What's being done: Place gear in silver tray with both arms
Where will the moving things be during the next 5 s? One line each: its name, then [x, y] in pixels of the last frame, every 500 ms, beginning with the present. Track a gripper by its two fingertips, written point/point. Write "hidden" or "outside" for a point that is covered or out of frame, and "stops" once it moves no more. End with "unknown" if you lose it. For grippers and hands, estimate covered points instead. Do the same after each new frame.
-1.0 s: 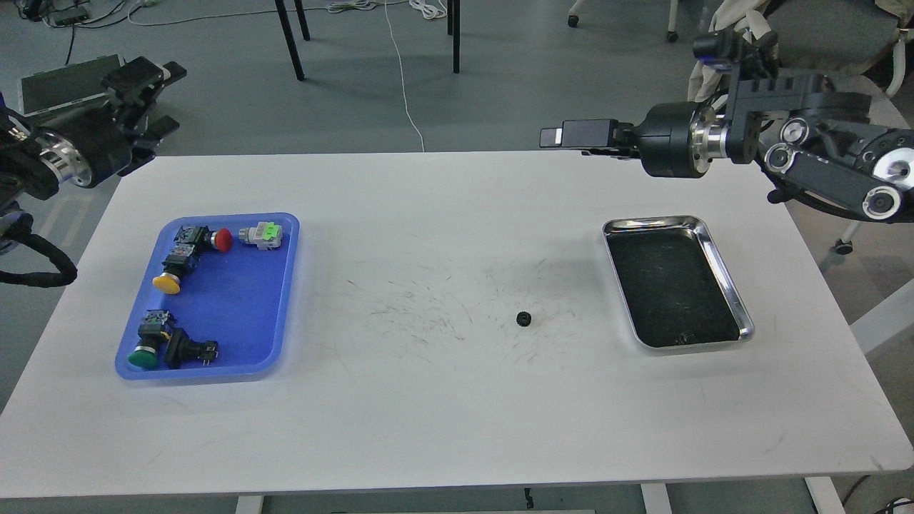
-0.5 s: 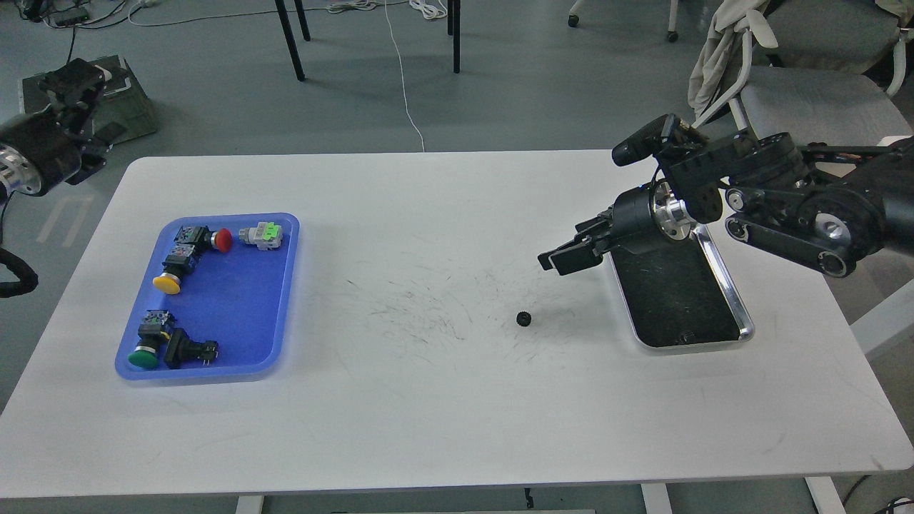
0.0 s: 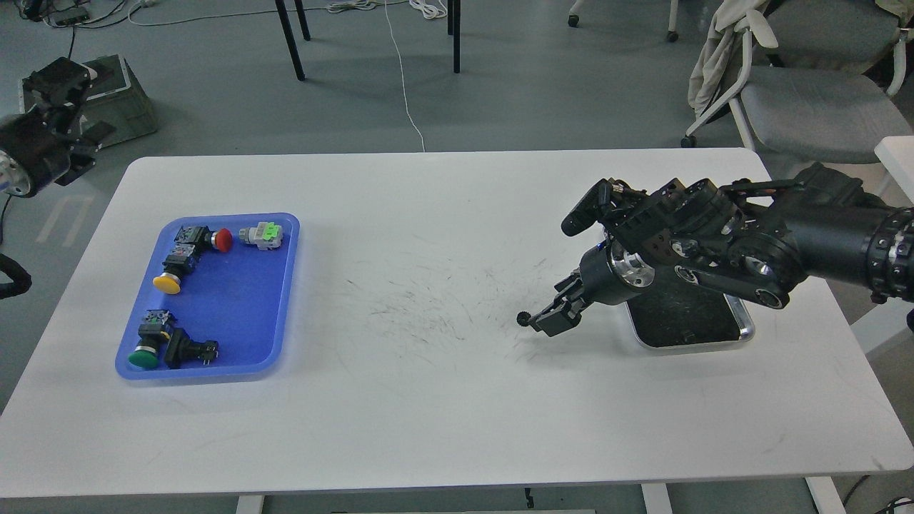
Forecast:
small black gear: [524, 318] [524, 318] [524, 318] [524, 318] [525, 318] [536, 308] [595, 262] [679, 262] [659, 273] [653, 272] [651, 271]
robot's left gripper: [104, 68]/[109, 123] [93, 61]/[103, 117] [72, 50]/[88, 109] [64, 48]/[80, 107] [62, 49]/[79, 108] [63, 53]/[79, 112] [64, 57]/[80, 115] [66, 60]/[82, 118] [53, 59]/[69, 118] stops
robot's right gripper: [538, 327]/[563, 295] [524, 337]/[545, 305] [527, 332]/[547, 302] [524, 332]/[537, 312] [524, 323]/[532, 310] [534, 315]/[535, 315] [604, 247]/[604, 247] [688, 260]/[688, 259] [660, 269]/[662, 268] [649, 277]/[677, 252] [625, 220]/[664, 202]

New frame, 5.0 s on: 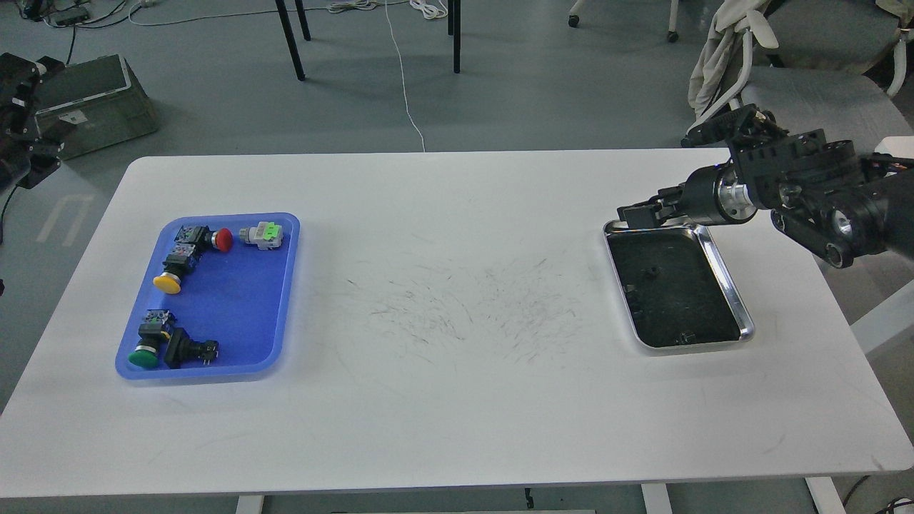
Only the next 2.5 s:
robot's left gripper: [55, 63]/[70, 121] [50, 60]/[69, 119] [55, 44]/[87, 104] [68, 25]/[111, 86] [74, 36]/[121, 97] [100, 43]/[149, 101]
robot's right gripper: [625, 217]/[665, 200] [693, 48]/[724, 73] outside/[788, 54] outside/[753, 56] [744, 25]/[703, 85] [710, 45]/[665, 100]

